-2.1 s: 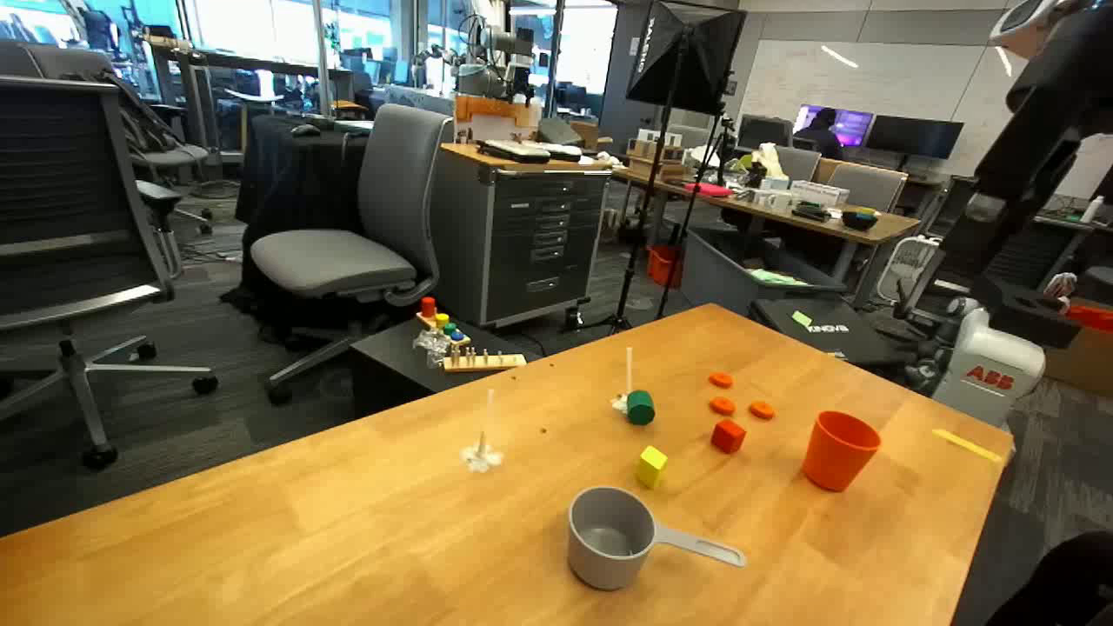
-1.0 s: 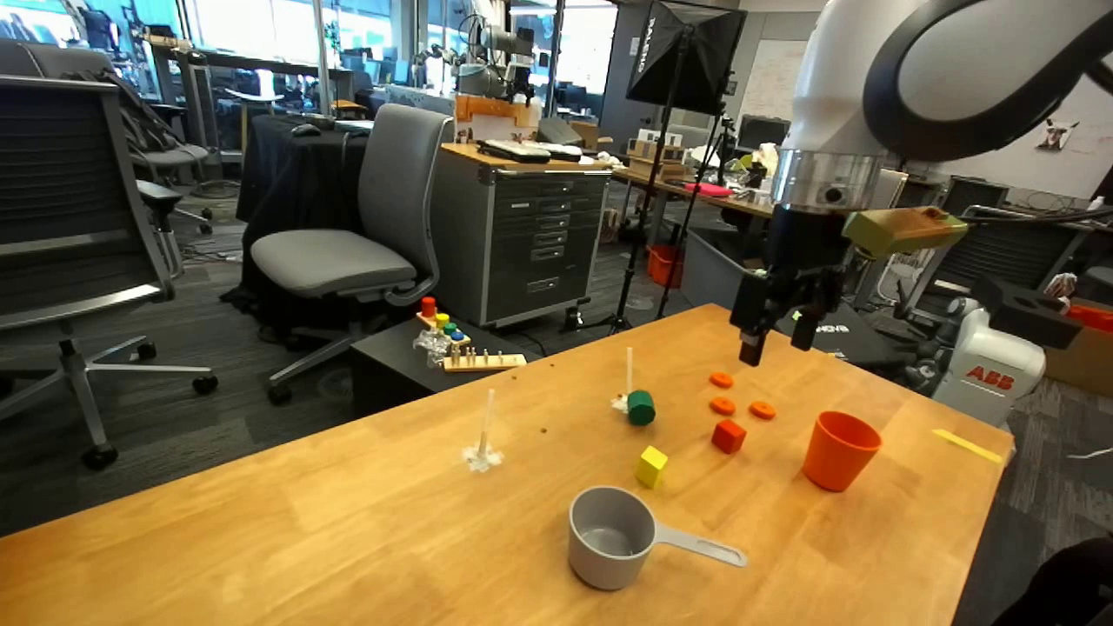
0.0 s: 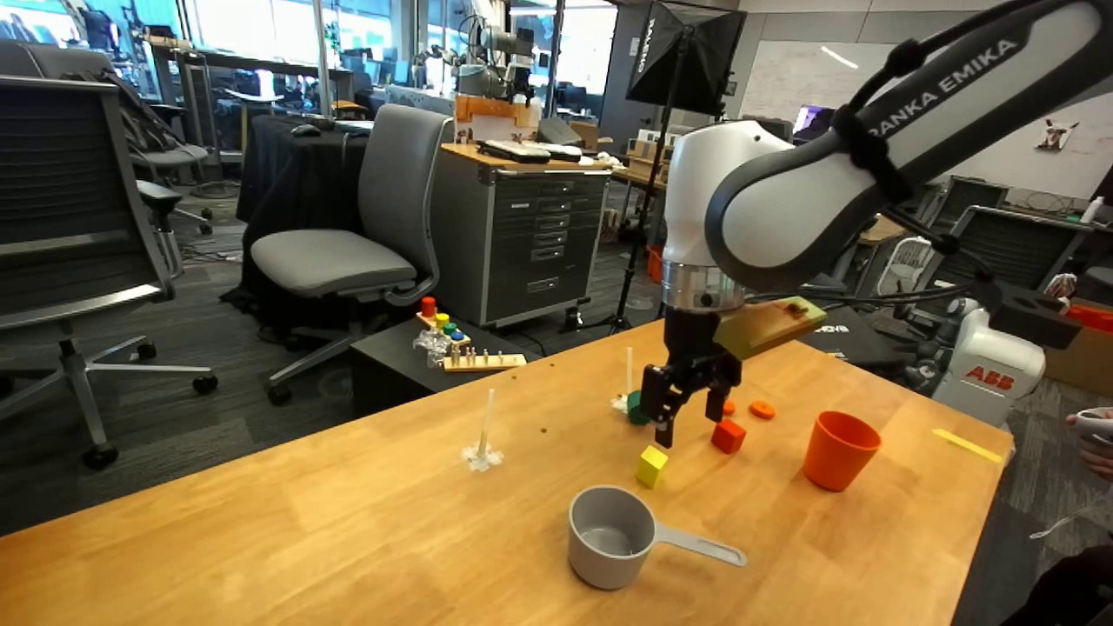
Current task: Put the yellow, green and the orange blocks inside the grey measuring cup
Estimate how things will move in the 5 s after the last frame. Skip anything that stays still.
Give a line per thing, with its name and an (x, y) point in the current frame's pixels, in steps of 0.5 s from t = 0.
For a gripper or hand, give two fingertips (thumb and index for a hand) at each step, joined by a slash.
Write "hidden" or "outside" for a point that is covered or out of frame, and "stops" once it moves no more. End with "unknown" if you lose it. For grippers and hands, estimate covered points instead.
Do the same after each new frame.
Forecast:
yellow block: (650, 466) (650, 466) (651, 460) (625, 432) (588, 434) (594, 500) (609, 538) (613, 538) stops
human hand: (1090, 419)/(1078, 443) outside outside outside outside outside outside outside outside (1102, 389)/(1090, 410) (1095, 395)/(1081, 416)
gripper: (712, 420)/(666, 444) (675, 438)/(629, 465) (667, 462)/(641, 475) (642, 421)/(624, 425) (583, 422)/(563, 425) (616, 506)/(595, 506) (657, 491)/(612, 496) (705, 374)/(654, 392) (724, 365)/(667, 367) (696, 378)/(638, 371) (674, 426)/(615, 413)

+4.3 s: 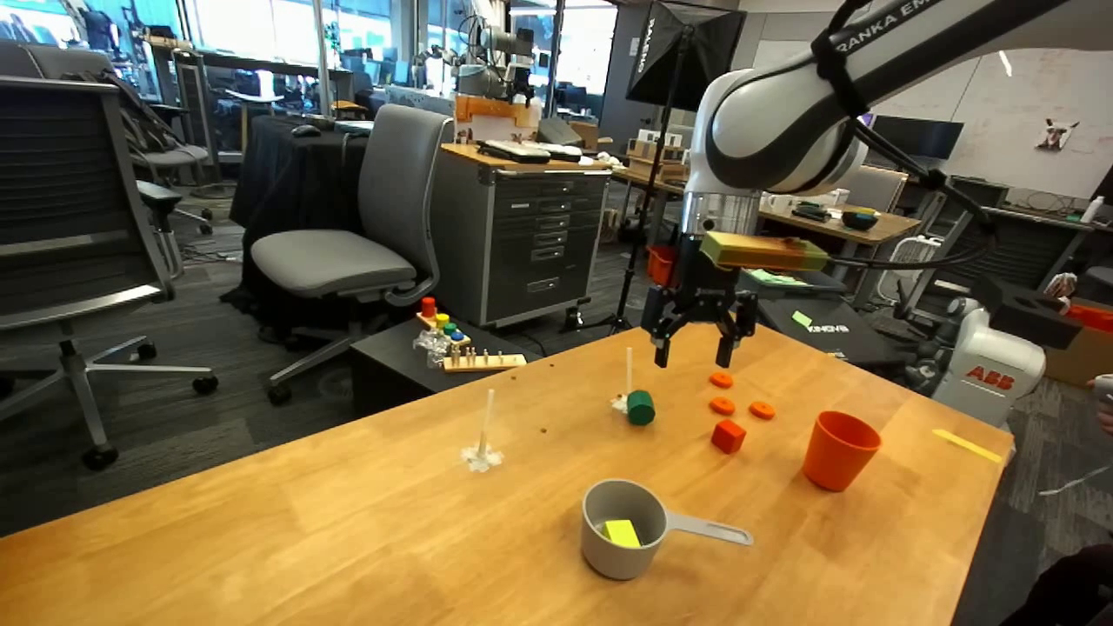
green block: (640, 407) (640, 407) (640, 407) (642, 408) (647, 409) (639, 409) (603, 410) (579, 418) (597, 453) (617, 449) (642, 475)
human hand: (1106, 386)/(1094, 407) (1098, 392)/(1085, 413) (1090, 398)/(1077, 420) (1087, 413)/(1070, 435) (1098, 414)/(1083, 434) (1108, 403)/(1097, 423) outside outside outside outside outside
gripper: (720, 366)/(663, 367) (678, 407)/(620, 397) (674, 419)/(615, 404) (692, 406)/(633, 397) (682, 430)/(632, 426) (659, 423)/(637, 422) (599, 437)/(596, 437) (562, 457)/(560, 457) (584, 499)/(581, 498) (603, 492)/(601, 491) (627, 521)/(624, 521)

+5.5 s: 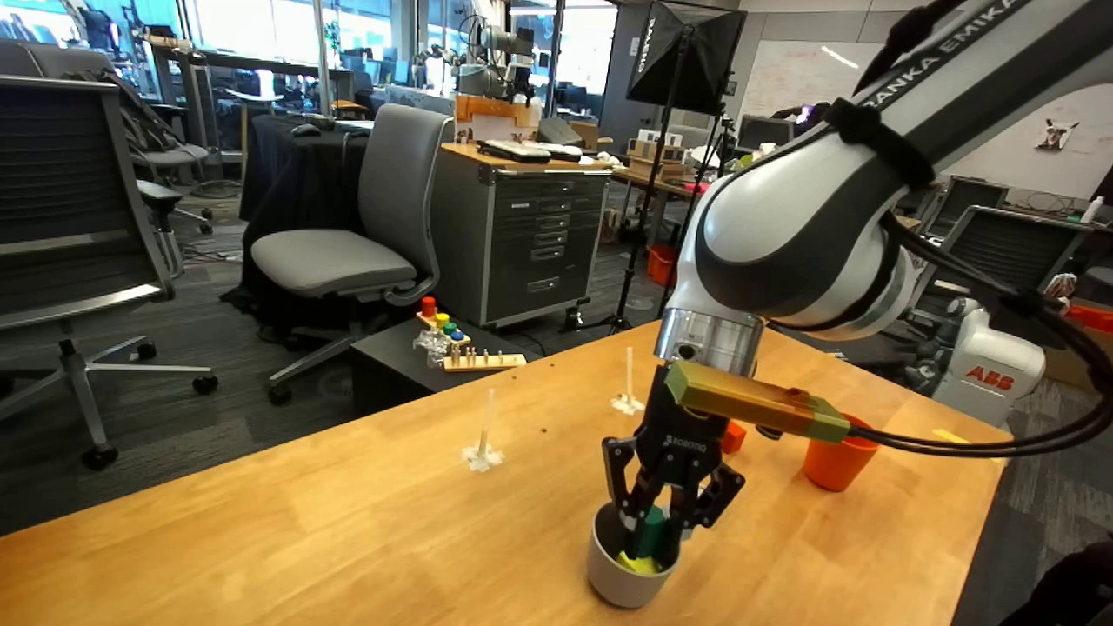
yellow block: (637, 567) (669, 568) stops
grey measuring cup: (638, 548) (659, 554) stops
human hand: outside outside outside (1090, 398)/(1066, 423) (1094, 405)/(1064, 410) (1106, 404)/(1075, 412) (1106, 427)/(1081, 431) (1108, 410)/(1085, 414) outside outside outside
gripper: (662, 563)/(631, 557) (691, 491)/(619, 479) (698, 407)/(625, 391) (739, 376)/(678, 363) (736, 409)/(678, 404) (766, 407)/(712, 423) (774, 403)/(731, 431) (744, 406)/(701, 432) (726, 410)/(681, 432) (730, 420)/(682, 436) (731, 427)/(695, 435)

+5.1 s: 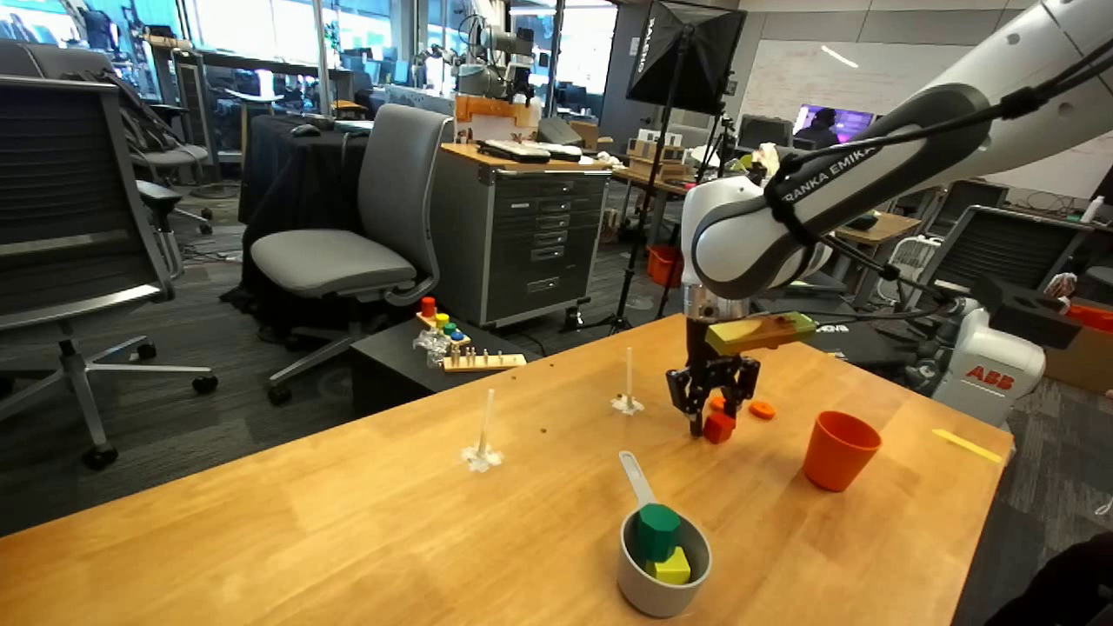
orange block: (718, 426) (684, 410) (619, 405) (605, 459) (602, 468) (597, 447) (640, 469) (685, 507) (700, 517) (721, 542) (734, 590)
gripper: (729, 427)/(697, 435) (694, 410)/(673, 412) (629, 408)/(604, 406) (611, 469)/(582, 467) (616, 472)/(587, 470) (598, 445)/(569, 441) (652, 464)/(622, 463) (701, 523)/(670, 526) (704, 510)/(671, 511) (720, 495)/(654, 496) (720, 495)/(654, 496)

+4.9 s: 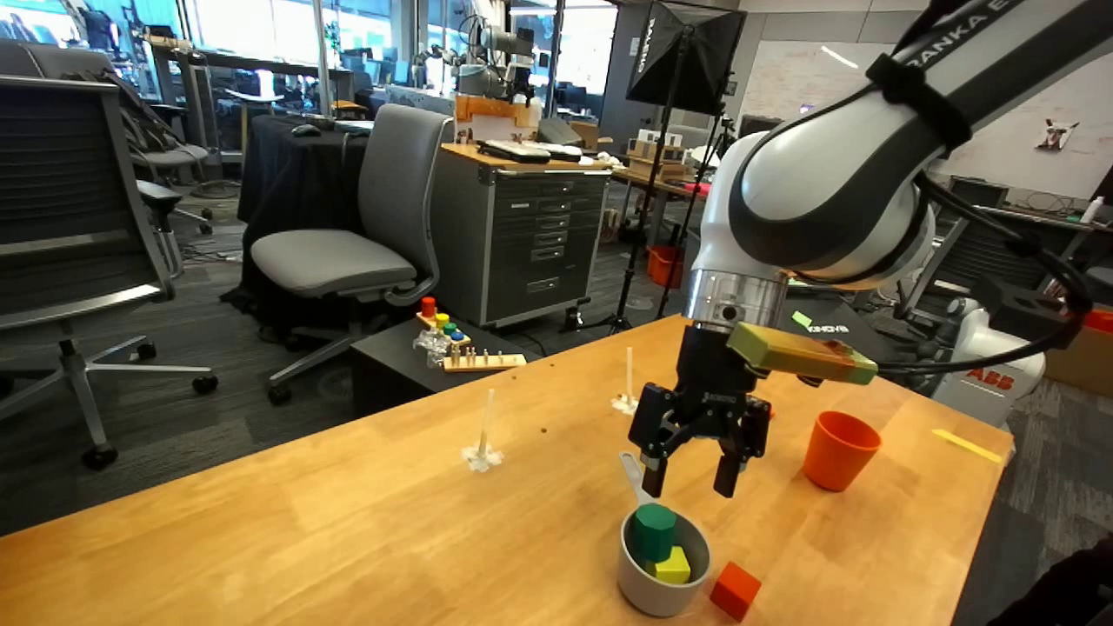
yellow block: (671, 569) (671, 569) (671, 569) (671, 569) (671, 569) (671, 569) (667, 571) (664, 573) (655, 580) (643, 590) (642, 587)
green block: (652, 532) (652, 532) (652, 532) (652, 532) (652, 532) (652, 532) (650, 534) (648, 536) (641, 541) stops
grey measuring cup: (661, 555) (661, 555) (661, 555) (661, 555) (661, 555) (661, 555) (659, 556) (657, 558) (648, 562) (637, 568) (639, 567)
gripper: (720, 495)/(653, 496) (730, 479)/(664, 480) (753, 461)/(684, 459) (859, 540)/(779, 555) (854, 507)/(792, 537) (784, 505)/(725, 528) (773, 527)/(711, 548) (770, 529)/(708, 550) (763, 544)/(700, 567) (757, 557)/(694, 583) (755, 572)/(695, 596)

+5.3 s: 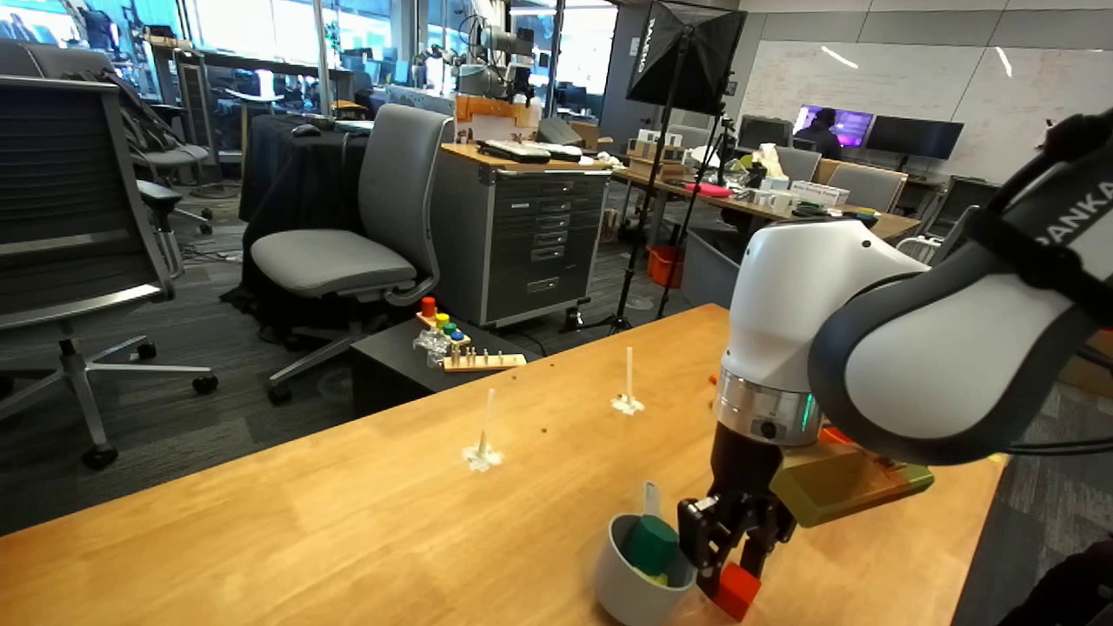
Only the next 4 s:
green block: (652, 546) (608, 566) stops
orange block: (734, 590) (740, 585) (716, 553) (664, 493) (626, 470) (612, 480) (613, 509) (625, 552) (643, 553)
gripper: (747, 577)/(705, 592) (740, 573)/(712, 580) (724, 554)/(695, 559) (663, 474)/(633, 472) (624, 466)/(594, 462) (617, 475)/(587, 469) (613, 503)/(582, 497) (628, 550)/(592, 544) (652, 548)/(618, 541)

